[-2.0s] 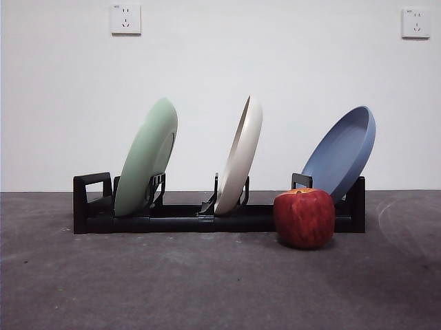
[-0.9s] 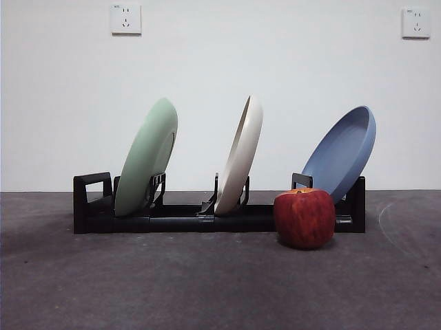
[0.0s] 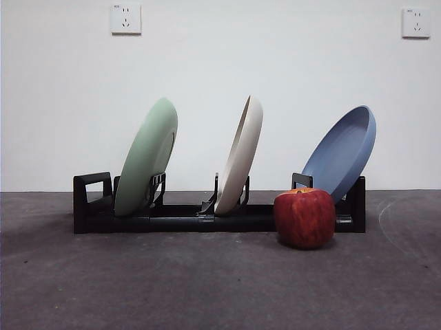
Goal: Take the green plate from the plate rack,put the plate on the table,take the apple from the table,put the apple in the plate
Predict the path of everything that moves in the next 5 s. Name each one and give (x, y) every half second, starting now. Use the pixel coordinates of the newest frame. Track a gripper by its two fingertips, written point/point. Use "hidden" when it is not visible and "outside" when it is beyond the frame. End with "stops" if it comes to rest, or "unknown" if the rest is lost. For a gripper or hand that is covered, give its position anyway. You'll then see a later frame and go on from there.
green plate: (146, 157) (146, 157) (146, 157) (146, 157) (147, 144) (144, 85) (128, 1) hidden (86, 210) (113, 239) (111, 254)
left gripper: outside outside (137, 89)/(177, 66) (147, 110)/(176, 101) (164, 96)/(174, 99) (165, 83)/(174, 87) outside outside (153, 187)/(160, 197) (189, 233)/(198, 244) (153, 263)/(208, 284)

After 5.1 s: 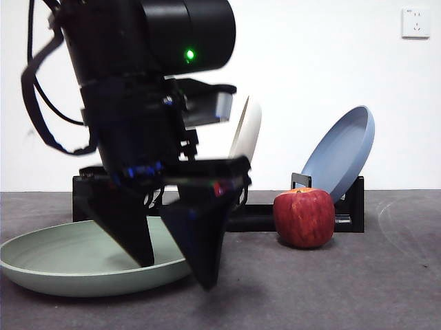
red apple: (305, 218) (305, 218) (305, 218) (305, 218) (305, 218) (305, 218) (315, 219) (273, 161) (172, 52) (118, 125) (120, 213)
right gripper: outside outside (327, 0)/(390, 45) (260, 151)/(329, 149) (260, 189)/(325, 182) (279, 202)/(338, 196) (294, 217)/(344, 205) (249, 151)/(305, 154) (146, 29)/(207, 60) (91, 110)/(155, 127) (92, 206)/(158, 202)

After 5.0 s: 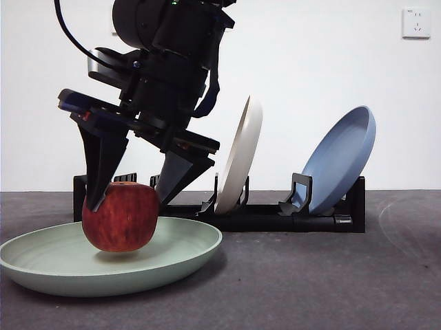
red apple: (121, 217) (121, 217) (121, 217) (118, 215) (117, 223) (114, 224) (104, 224) stops
right gripper: (92, 210)/(158, 206) (92, 211)/(158, 206) (92, 211)/(158, 206) (90, 208)/(156, 204) (89, 217)/(155, 212) (84, 219)/(152, 217) (86, 222)/(174, 225) (92, 107)/(179, 132) outside outside outside

